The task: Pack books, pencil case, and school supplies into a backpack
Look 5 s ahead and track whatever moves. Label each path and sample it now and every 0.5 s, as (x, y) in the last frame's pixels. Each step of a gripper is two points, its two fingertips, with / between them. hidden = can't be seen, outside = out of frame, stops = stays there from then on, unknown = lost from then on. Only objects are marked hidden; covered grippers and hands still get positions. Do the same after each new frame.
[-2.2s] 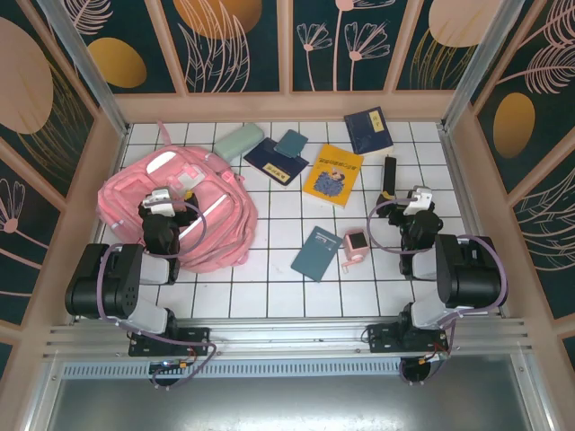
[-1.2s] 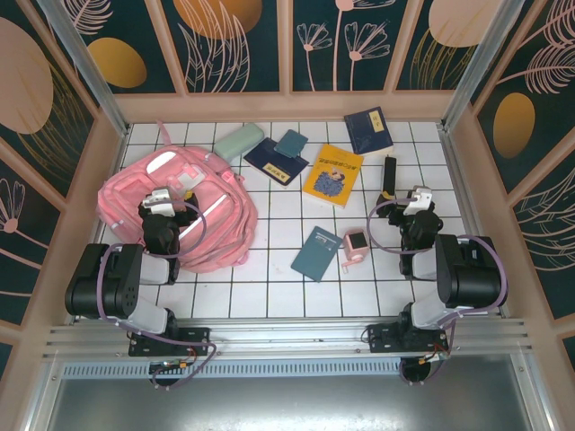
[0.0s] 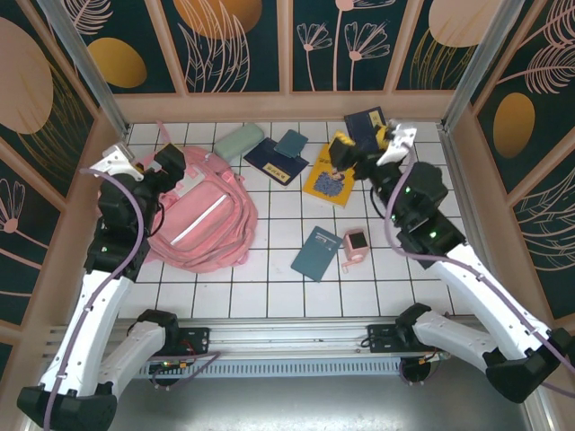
pink backpack: (180, 207) (180, 207) (181, 207) (191, 197) (219, 200) (224, 202) (222, 201) (221, 197) stops
mint green pencil case: (239, 142) (239, 142) (239, 142) (248, 132) (251, 128) stops
navy notebook with yellow label: (276, 162) (276, 162) (276, 162) (276, 162) (283, 157) (284, 156) stops
small teal wallet: (290, 144) (290, 144) (290, 144) (290, 144) (298, 141) (300, 139) stops
robot's left gripper: (139, 165)/(167, 146) (133, 241)/(152, 212) (132, 252)/(148, 225) (147, 236)/(164, 214) (178, 242)/(195, 224) (185, 249)/(206, 231) (174, 222)/(201, 209) (194, 220)/(220, 214) (213, 207)/(238, 204) (236, 200)/(257, 199) (254, 202)/(255, 202)
robot's right gripper: (359, 123)/(396, 129) (351, 153)/(381, 164) (336, 174)/(364, 184) (323, 181)/(349, 188) (310, 194)/(334, 199) (300, 207)/(323, 214) (292, 201)/(303, 204) (292, 189)/(292, 189) (297, 181)/(306, 182) (306, 195)/(314, 196) (308, 198)/(315, 200)

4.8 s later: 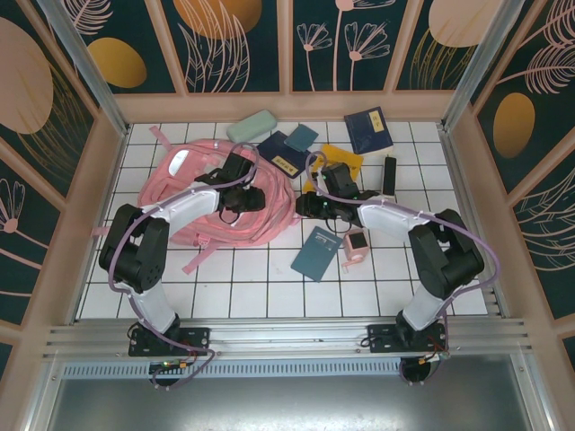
pink backpack: (219, 193) (221, 199) (215, 211) (219, 221) (221, 224) (249, 207) (252, 209) (226, 189) (225, 189) (230, 189) (238, 189)
mint green pencil case: (252, 127) (252, 127) (252, 127) (252, 127) (252, 127) (252, 126) (259, 127) (272, 127) (272, 127) (273, 127) (284, 127)
navy notebook with yellow label: (287, 154) (287, 153) (287, 153) (287, 153) (287, 153) (296, 147) (299, 146) (311, 141) (311, 141) (312, 141) (318, 143)
small teal wallet: (301, 138) (302, 137) (302, 137) (302, 137) (302, 137) (312, 130) (314, 128) (324, 125) stops
yellow picture book: (333, 175) (333, 175) (333, 175) (333, 175) (333, 175) (340, 178) (340, 178) (344, 178) (344, 178) (344, 180) (348, 181)
teal notebook: (316, 253) (316, 253) (316, 253) (319, 255) (320, 255) (328, 259) stops
robot's left gripper: (249, 203)/(261, 201) (253, 201)/(254, 201) (241, 223)/(241, 223) (250, 236)/(250, 236) (235, 231)/(253, 236) (183, 224)/(199, 213) (186, 227)/(195, 216) (182, 162)/(197, 149) (170, 181)/(187, 165) (161, 240)/(178, 221) (169, 241)/(185, 227)
robot's right gripper: (308, 200)/(316, 202) (304, 199)/(312, 201) (284, 158)/(304, 162) (253, 170)/(271, 171) (261, 177)/(262, 177) (310, 171)/(310, 171) (316, 180)/(318, 181) (270, 216)/(285, 217) (284, 191)/(302, 192) (284, 147)/(306, 150) (301, 164)/(303, 164)

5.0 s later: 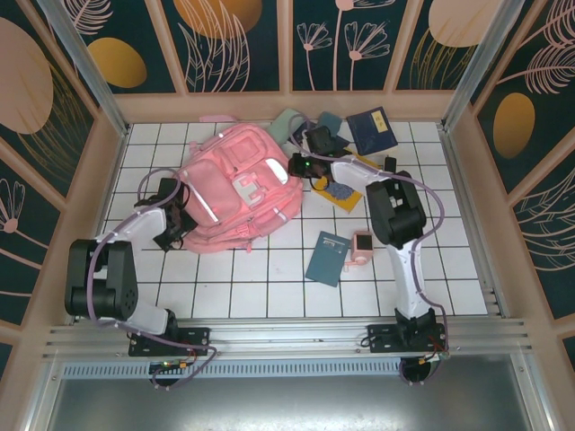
pink backpack: (238, 189) (243, 186) (239, 186) (236, 185) (235, 182) (233, 177) (232, 175) stops
mint green pencil case: (284, 127) (296, 129) stops
navy notebook with yellow label: (318, 143) (335, 144) stops
small teal wallet: (328, 125) (341, 125) stops
robot's left gripper: (169, 241)/(185, 227) (171, 219)/(188, 205) (195, 238)/(214, 228) (205, 244)/(222, 235) (222, 243)/(238, 237) (232, 237)/(245, 232) (240, 231)/(251, 225) (240, 226)/(252, 220) (244, 224)/(255, 218) (246, 216)/(253, 213) (243, 211)/(245, 210)
robot's right gripper: (302, 164)/(304, 165) (310, 172)/(325, 176) (288, 217)/(302, 225) (283, 219)/(286, 222) (282, 211)/(282, 212) (281, 193)/(281, 193) (281, 185)/(281, 186) (281, 184)/(281, 185) (281, 181)/(281, 182) (280, 177)/(280, 178) (279, 174)/(279, 174)

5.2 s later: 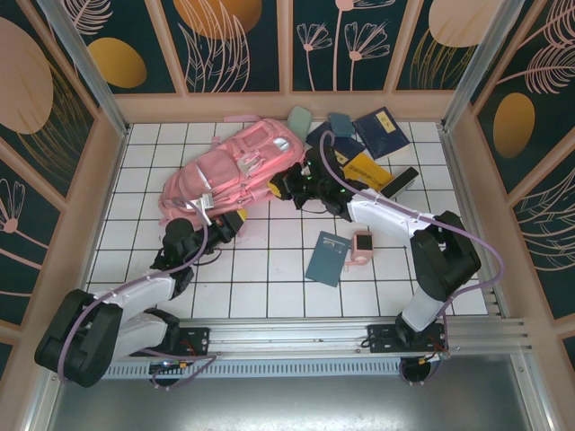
pink backpack: (232, 171) (236, 173) (245, 178) (252, 182) (252, 182) (247, 183) (242, 185) (247, 189) stops
robot's left gripper: (243, 210)/(244, 210) (241, 219)/(241, 218) (232, 238)/(233, 238) (217, 240)/(218, 240) (221, 240)/(222, 240) (227, 248)/(228, 248) (237, 246)/(238, 246) (252, 244)/(253, 244) stops
robot's right gripper: (280, 174)/(280, 175) (289, 183)/(289, 183) (302, 198)/(303, 198) (318, 199)/(319, 199) (329, 184)/(340, 192) (307, 168)/(317, 175) (308, 179)/(319, 190) (273, 201)/(280, 213) (274, 198)/(283, 209) (272, 190)/(284, 198) (278, 194)/(290, 201)

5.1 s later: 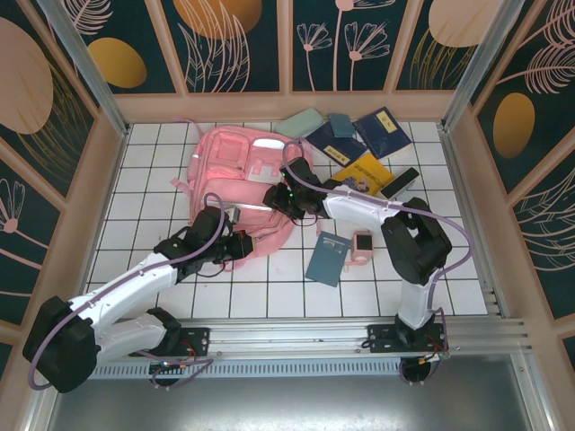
robot's left gripper: (250, 243)/(251, 242) (250, 243)/(251, 243) (248, 241)/(248, 241) (239, 241)/(239, 241) (220, 240)/(221, 239) (207, 240)/(207, 239) (208, 238)/(208, 238) (207, 240)/(208, 240) (226, 249)/(226, 249) (243, 245)/(243, 245) (244, 239)/(244, 239)
robot's right gripper: (279, 193)/(291, 200) (277, 199)/(282, 202) (282, 187)/(282, 187) (288, 184)/(288, 184) (295, 182)/(295, 182) (300, 181)/(301, 181) (302, 167)/(320, 176) (335, 192)/(335, 192) (304, 167)/(309, 170) (307, 182)/(318, 191) (294, 198)/(304, 206)

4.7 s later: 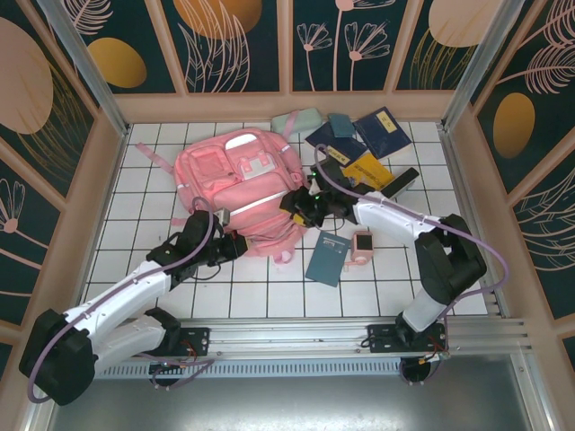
pink backpack: (241, 192) (241, 191) (241, 190) (240, 189) (238, 187) (237, 184) (237, 183) (238, 182) (237, 181) (235, 182) (232, 184)
robot's left gripper: (245, 242)/(246, 242) (243, 238)/(244, 238) (243, 241)/(243, 241) (241, 240)/(242, 240) (234, 238)/(235, 238) (221, 236)/(221, 236) (208, 230)/(209, 230) (201, 226)/(202, 226) (192, 218)/(193, 217) (191, 217)/(191, 216) (187, 222)/(188, 221)
robot's right gripper: (292, 201)/(302, 209) (289, 193)/(298, 200) (284, 199)/(295, 207) (283, 192)/(284, 193) (281, 178)/(281, 179) (283, 172)/(283, 172) (288, 168)/(288, 168) (285, 167)/(285, 167) (283, 166)/(283, 166) (282, 166)/(283, 166) (287, 159)/(296, 171)

